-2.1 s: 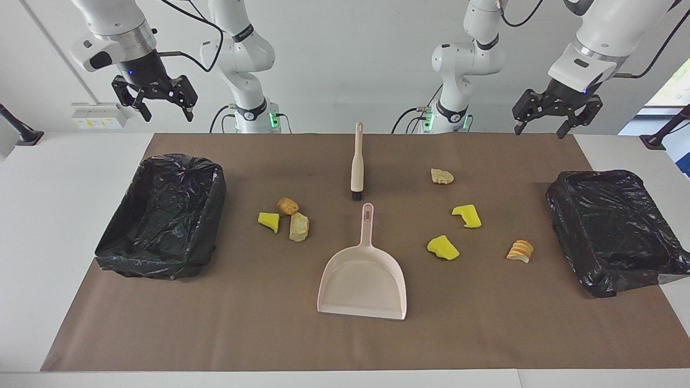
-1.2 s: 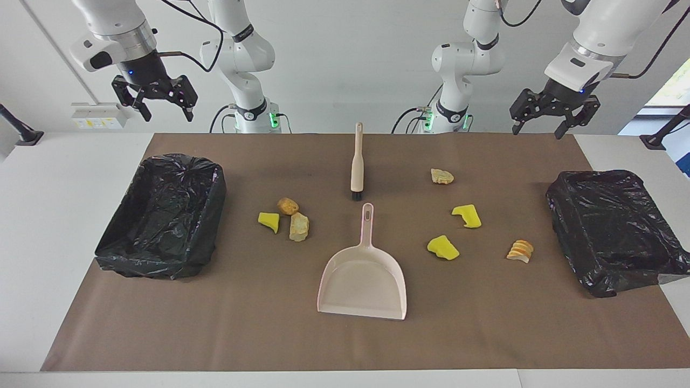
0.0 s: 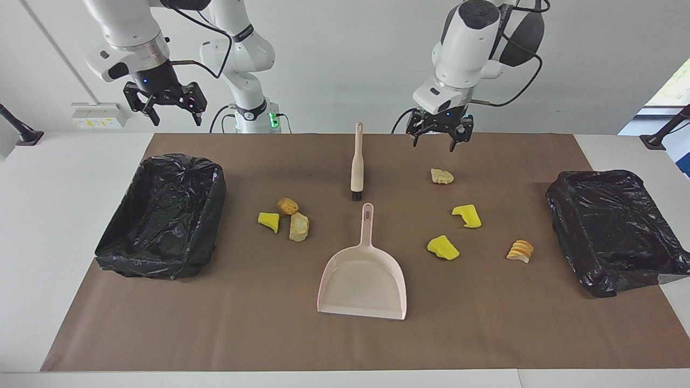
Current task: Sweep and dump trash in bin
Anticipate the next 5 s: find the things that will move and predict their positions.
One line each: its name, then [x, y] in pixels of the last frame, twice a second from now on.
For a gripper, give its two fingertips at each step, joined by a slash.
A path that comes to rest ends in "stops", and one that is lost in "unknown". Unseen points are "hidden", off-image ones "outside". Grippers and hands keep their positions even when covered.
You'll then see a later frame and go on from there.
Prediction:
beige hand brush with dark bristles: [357, 164] [357, 164] [357, 164] [357, 164] [357, 168] [391, 192] [433, 225] [447, 253] [440, 235] [453, 217] [470, 216]
yellow sponge piece: [443, 248] [443, 248] [443, 248] [443, 248] [443, 248] [443, 248] [443, 248] [443, 248] [440, 232] [453, 214] [464, 211]
robot's left gripper: [417, 145]/[450, 149] [372, 135]/[400, 140] [345, 134]/[369, 138] [349, 138]/[369, 141] [357, 142]/[365, 143] [382, 164]/[389, 163] [412, 195]/[418, 193] [422, 224]/[428, 222] [414, 207]/[420, 206] [438, 187]/[444, 184] [450, 187]/[456, 185]
robot's right gripper: [159, 123]/[198, 124] [163, 130]/[201, 130] [166, 164]/[202, 164] [182, 175]/[219, 176] [201, 175]/[238, 176] [219, 179]/[255, 182] [278, 187]/[312, 192] [321, 208]/[353, 215] [346, 224]/[376, 228] [349, 223]/[380, 228] [354, 225]/[378, 228]

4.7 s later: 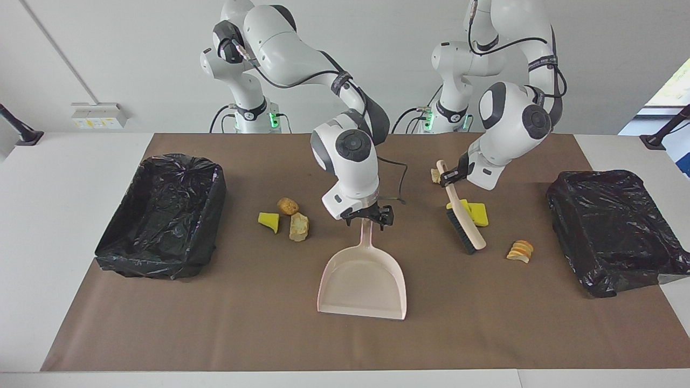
pink dustpan: [362, 274] [363, 273] [368, 264] [364, 240] [353, 211] [349, 201] stops
beige hand brush with dark bristles: [461, 212] [476, 218] [480, 222] [500, 231] [531, 250] [547, 258] [553, 256] [517, 244] [469, 228] [459, 210] [491, 203]
yellow sponge piece: [460, 209] [467, 212] [473, 214] hidden [530, 262] [537, 254] [548, 241] [518, 226] [474, 209] [464, 206] [464, 206]
striped orange croissant piece: [520, 251] [520, 251] [520, 251] [520, 251] hidden hidden [536, 258] [506, 247] [466, 232] [457, 228] [457, 228]
robot's left gripper: [443, 185]/[449, 183] [454, 187]/[461, 185] [478, 188]/[486, 189] [492, 191]/[501, 193] [526, 212]/[534, 215] [557, 224]/[567, 225] [556, 222]/[565, 223] [527, 210]/[536, 213] [472, 193]/[481, 195] [454, 162]/[462, 162] [477, 160]/[484, 158]
robot's right gripper: [350, 224]/[381, 228] [358, 226]/[372, 228] [356, 222]/[366, 222] [332, 197]/[342, 193] [306, 184]/[312, 177] [305, 182]/[309, 174] [308, 188]/[311, 180] stops

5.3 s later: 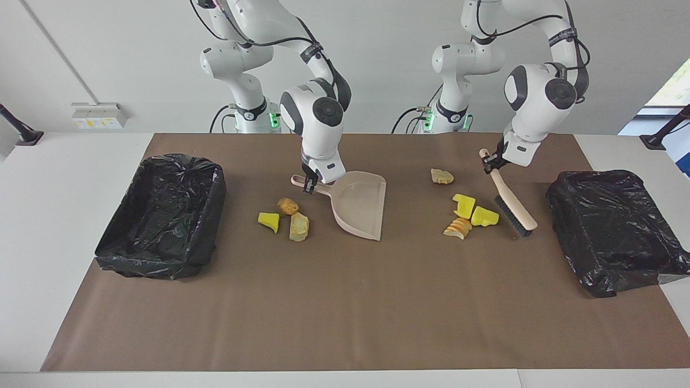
pink dustpan: [353, 203] [353, 203] [353, 203] [353, 203] [354, 201] [357, 197] [365, 194] stops
beige hand brush with dark bristles: [511, 198] [480, 206] [437, 206] [399, 199] [398, 189] [434, 177] [456, 169] [455, 176] [425, 187] [406, 184] [421, 166]
yellow sponge piece: [464, 206] [452, 203] [423, 200] [387, 196] [370, 189] [374, 185] [382, 182] stops
yellow sponge piece: [484, 217] [461, 213] [440, 204] [442, 196] [442, 196] [442, 196] [442, 196] [437, 198] [409, 206] [385, 210] [378, 211]
striped orange croissant piece: [457, 228] [448, 230] [420, 226] [381, 215] [364, 207] [369, 204] [376, 200] [378, 199] [377, 199] [373, 199] [371, 199]
pale bread chunk: [442, 176] [442, 176] [442, 176] [442, 176] [442, 176] [442, 176] [442, 176] [437, 177] [426, 176] stops
robot's left gripper: [488, 172]/[494, 170] [464, 184]/[472, 182] [432, 180]/[440, 181] [390, 169]/[397, 171] [382, 165]/[390, 165] [414, 151]/[421, 148] [433, 142]/[439, 138] [438, 147]/[445, 145] [413, 163]/[420, 162] [391, 158]/[398, 158] [405, 137]/[412, 134]
robot's right gripper: [309, 193]/[311, 185] [309, 193]/[311, 185] [309, 193]/[311, 185] [309, 193]/[311, 185] [309, 193]/[311, 185] [314, 193]/[315, 184] [325, 191]/[326, 183] stops

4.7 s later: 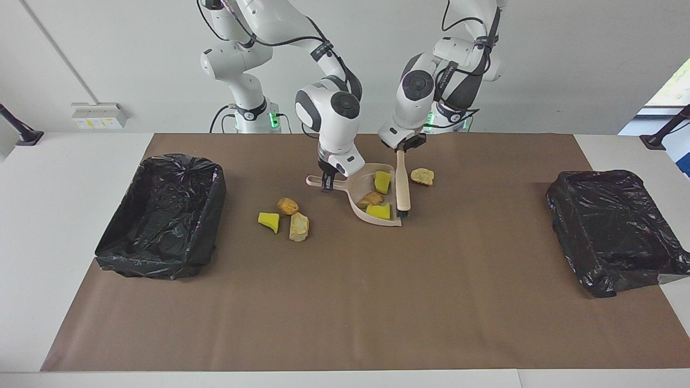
pink dustpan: [368, 193] [368, 193] [368, 193] [368, 193] [368, 193] [363, 195] [351, 200] [322, 203] [255, 200] [174, 193] [122, 187]
beige hand brush with dark bristles: [402, 181] [432, 157] [423, 173] [410, 185] [400, 188] [404, 183] [404, 171] [388, 157] [377, 149] stops
yellow sponge piece: [382, 181] [382, 181] [382, 181] [376, 181] [369, 180] [365, 182] [357, 186] [330, 187] [265, 183] [187, 176] [138, 172]
yellow sponge piece: [378, 211] [378, 211] [378, 211] [378, 211] [378, 211] [374, 214] [360, 220] [324, 224] [249, 223] [163, 215] [115, 208]
striped orange croissant piece: [371, 199] [371, 199] [371, 199] [369, 199] [368, 199] [363, 202] [351, 207] [317, 210] [246, 207] [163, 199] [114, 192]
pale bread chunk: [423, 176] [423, 176] [411, 183] [395, 189] [383, 191] [379, 194] [369, 200] [339, 202] [270, 200] [190, 194] [143, 191]
robot's left gripper: [395, 151]/[403, 151] [410, 133]/[416, 129] [407, 144]/[413, 141] [392, 162]/[399, 161] [384, 164]/[391, 164] [393, 154]/[400, 153] [396, 144]/[403, 143] [378, 130]/[385, 130] [367, 127]/[374, 126] [366, 127]/[376, 126] [368, 134]/[395, 135]
robot's right gripper: [325, 191]/[326, 183] [325, 192]/[326, 184] [325, 192]/[325, 184] [325, 192]/[325, 184] [325, 192]/[325, 184] [323, 193]/[324, 185] [310, 195]/[312, 187] [275, 194]/[279, 186] [202, 187]/[209, 178] [109, 169]/[118, 161] [52, 159]/[61, 151]

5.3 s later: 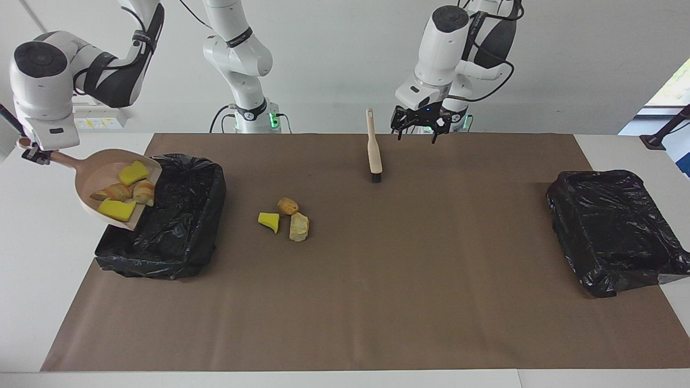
pink dustpan: [111, 185] [107, 185] [100, 176] [95, 162] [98, 157] [104, 151] [114, 149] [113, 165] [106, 178] [113, 181] [136, 180]
yellow sponge piece: [134, 172] [151, 178] [157, 184] [155, 185] [154, 185] [154, 186] [156, 186] [156, 185] [156, 185] hidden hidden
yellow sponge piece: [118, 209] [128, 206] [135, 200] [135, 193] [138, 189] [145, 184] [156, 182] [158, 193] [161, 199] hidden hidden
striped orange croissant piece: [112, 192] [141, 199] [150, 205] [148, 208] [148, 209] [148, 209] [148, 209] [148, 210] [148, 210] hidden hidden
pale bread chunk: [143, 192] [173, 199] [172, 200] [172, 200] [172, 200] [172, 200] [172, 200] [172, 200] [172, 200] hidden hidden
robot's left gripper: [401, 138]/[432, 141] [460, 125]/[497, 127] [487, 116]/[526, 118] [496, 118]/[535, 120] [507, 116]/[547, 119] [508, 115]/[548, 118] [508, 115]/[548, 119] stops
robot's right gripper: [44, 162]/[52, 153] [42, 166]/[48, 156] [32, 160]/[38, 150] [20, 130]/[27, 121] [30, 132]/[36, 122] [31, 125]/[37, 115] [54, 124]/[59, 114] [53, 147]/[56, 137] [48, 172]/[47, 161] [22, 173]/[19, 162] [35, 145]/[41, 136]

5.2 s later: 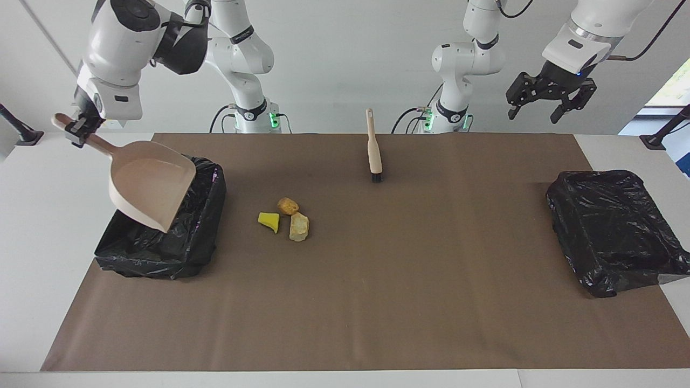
pink dustpan: [144, 180] [198, 201] [260, 214] [324, 226] [381, 239] [392, 246] stops
robot's left gripper: [514, 116]/[553, 119] [514, 116]/[553, 119] [514, 116]/[553, 119] [514, 116]/[553, 119] [514, 116]/[554, 118] [514, 113]/[554, 115] [516, 119]/[556, 122] [485, 170]/[524, 176] [410, 201]/[444, 208] [384, 206]/[413, 213] [380, 207]/[406, 212]
robot's right gripper: [76, 145]/[84, 137] [152, 151]/[165, 147] [230, 162]/[242, 159] [315, 178]/[326, 177] [381, 193]/[391, 193] [386, 202]/[397, 202] [372, 198]/[396, 197] [356, 163]/[386, 162] [358, 133]/[384, 130] [357, 125]/[381, 123] [361, 123]/[380, 121]

